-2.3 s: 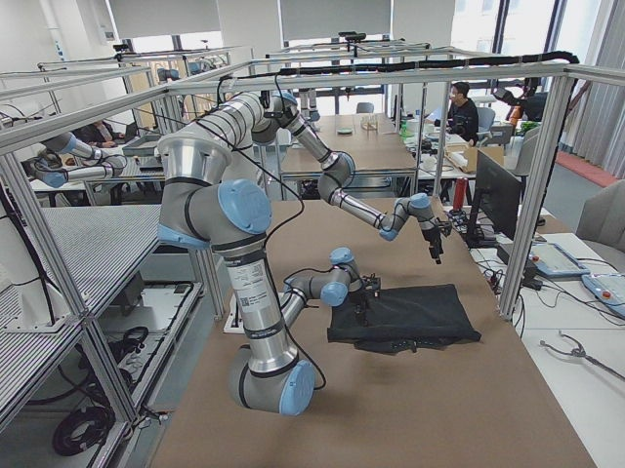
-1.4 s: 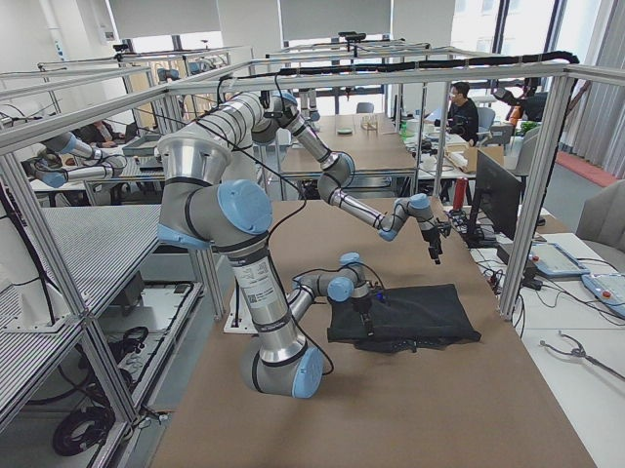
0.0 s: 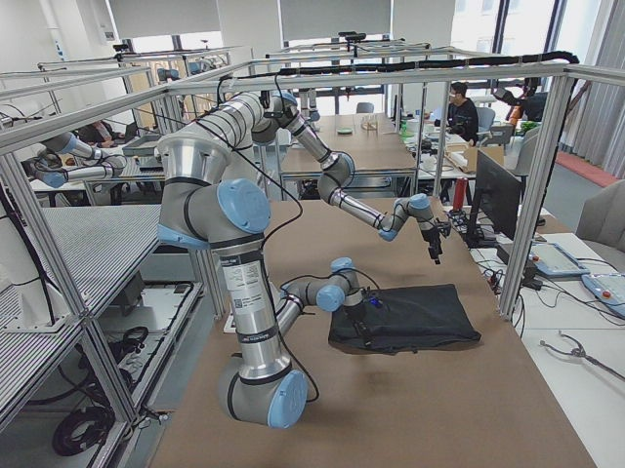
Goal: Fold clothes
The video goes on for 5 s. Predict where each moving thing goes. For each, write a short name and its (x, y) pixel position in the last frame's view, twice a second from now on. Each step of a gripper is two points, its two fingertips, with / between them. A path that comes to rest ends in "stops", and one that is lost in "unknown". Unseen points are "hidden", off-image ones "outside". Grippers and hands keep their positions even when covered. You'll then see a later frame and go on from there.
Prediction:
left gripper: (367, 347)/(371, 344) (358, 342)/(362, 339) (349, 336)/(353, 333) (343, 332)/(347, 329) (343, 331)/(347, 328) (344, 332)/(348, 330) (345, 337)/(349, 334) (348, 342)/(351, 339) (355, 349)/(359, 346) (362, 356)/(366, 353) (366, 357)/(370, 354)

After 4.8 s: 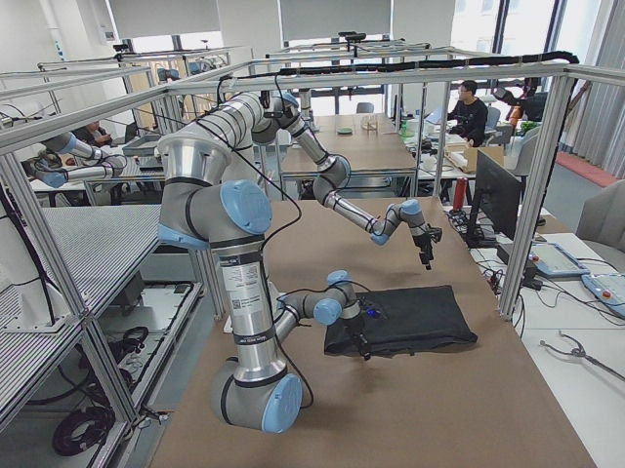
left gripper: (366, 360)/(370, 357) (366, 353)/(370, 349) (365, 346)/(369, 342) (364, 341)/(369, 336) (360, 345)/(365, 339) (356, 349)/(362, 343) (357, 352)/(363, 347) (366, 353)/(372, 349) (378, 353)/(383, 349) (387, 351)/(392, 347) (397, 349)/(402, 345)

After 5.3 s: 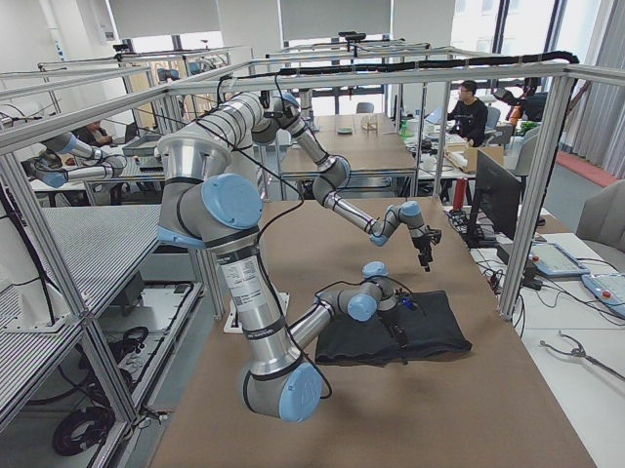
black garment: (392, 328) (392, 328) (393, 331) (395, 335) (397, 338) stops
left gripper: (402, 348)/(407, 344) (406, 348)/(410, 345) (413, 359)/(416, 356) (419, 372)/(423, 369) (426, 382)/(430, 379) (431, 372)/(435, 369) (435, 362)/(440, 359) (445, 375)/(450, 372) (455, 389)/(461, 386) (463, 401)/(469, 397) (458, 390)/(463, 387)
right gripper: (426, 272)/(430, 271) (426, 272)/(430, 271) (426, 272)/(430, 271) (426, 272)/(430, 271) (426, 272)/(430, 271) (426, 272)/(430, 271) (426, 272)/(430, 271) (425, 272)/(429, 271) (424, 272)/(428, 271) (421, 274)/(425, 273) (396, 290)/(400, 289)

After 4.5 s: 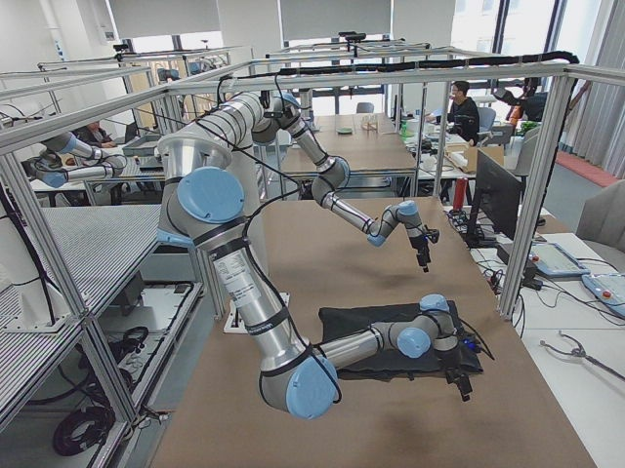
black garment: (398, 340) (398, 340) (398, 340) (397, 339) (395, 337) (392, 334) (386, 328) (381, 322) (378, 319) stops
left gripper: (464, 402)/(470, 398) (459, 391)/(464, 388) (455, 384)/(460, 381) (454, 382)/(459, 379) (453, 381)/(458, 378) (444, 375)/(448, 373) (424, 363)/(429, 361) (404, 352)/(409, 350) (385, 342)/(390, 341) (367, 334)/(373, 333) (350, 326)/(356, 325)
right gripper: (424, 272)/(428, 271) (399, 288)/(403, 287) (380, 300)/(384, 299) (374, 302)/(378, 301) (368, 304)/(372, 303) (363, 301)/(366, 300) (358, 292)/(362, 291) (354, 283)/(358, 282) (346, 279)/(350, 278) (334, 279)/(338, 278) (322, 280)/(326, 279)

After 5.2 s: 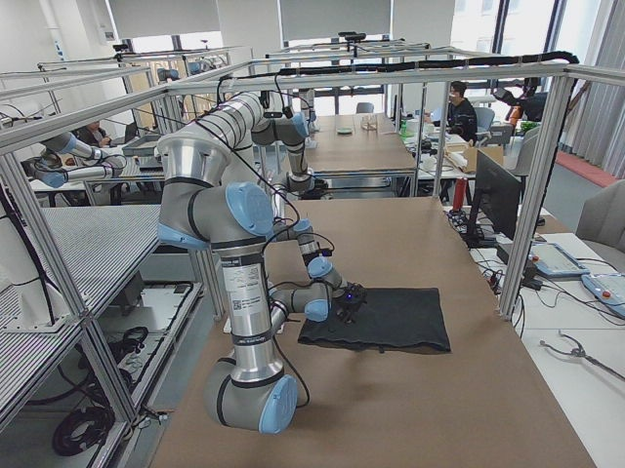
black garment: (376, 319) (376, 319) (376, 319) (376, 319) (376, 319) (376, 319) (377, 318) (379, 318) (371, 318) (361, 318) (366, 319)
left gripper: (344, 323)/(350, 322) (335, 323)/(340, 322) (326, 323)/(332, 323) (320, 328)/(326, 328) (314, 333)/(320, 333) (310, 336)/(316, 336) (313, 334)/(319, 334) (317, 331)/(322, 331) (309, 324)/(314, 324) (298, 315)/(303, 315) (321, 312)/(325, 311)
right gripper: (317, 280)/(321, 279) (316, 282)/(320, 281) (314, 285)/(318, 284) (314, 286)/(318, 285) (314, 287)/(318, 286) (314, 287)/(318, 286) (314, 287)/(318, 286) (315, 286)/(319, 285) (311, 278)/(315, 277) (305, 268)/(309, 267) (332, 260)/(336, 259)

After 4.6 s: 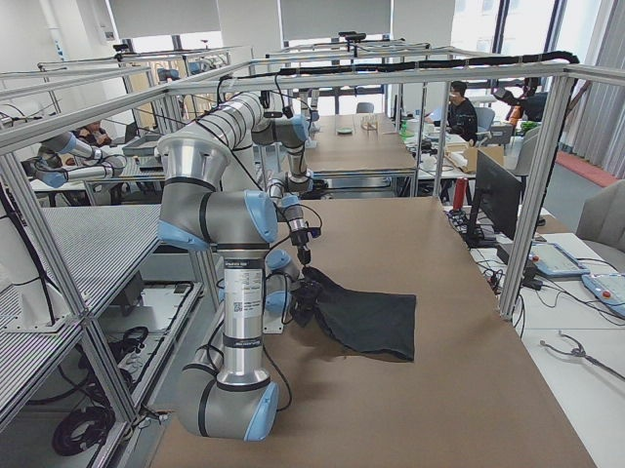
black garment: (359, 318) (367, 319) (375, 321) (381, 324) (384, 325) (387, 325) (389, 326) (392, 327) stops
metal reacher tool: (587, 357) (587, 357) (587, 357) (587, 357) (587, 357) (587, 357) (588, 357) (591, 359) (594, 361) (600, 364) (608, 367)
left gripper: (297, 314)/(302, 314) (325, 312)/(329, 311) (350, 314)/(354, 312) (370, 323)/(375, 322) (373, 324)/(379, 322) (372, 323)/(379, 322) (377, 324)/(384, 324) (398, 335)/(404, 334) (419, 346)/(424, 344) (432, 358)/(437, 356) (441, 372)/(445, 369)
right gripper: (305, 266)/(309, 265) (337, 259)/(341, 258) (368, 258)/(372, 256) (399, 270)/(403, 268) (406, 270)/(409, 268) (408, 270)/(412, 268) (410, 269)/(414, 267) (410, 269)/(414, 268) (409, 269)/(413, 268) (408, 267)/(412, 266) (405, 264)/(409, 263)

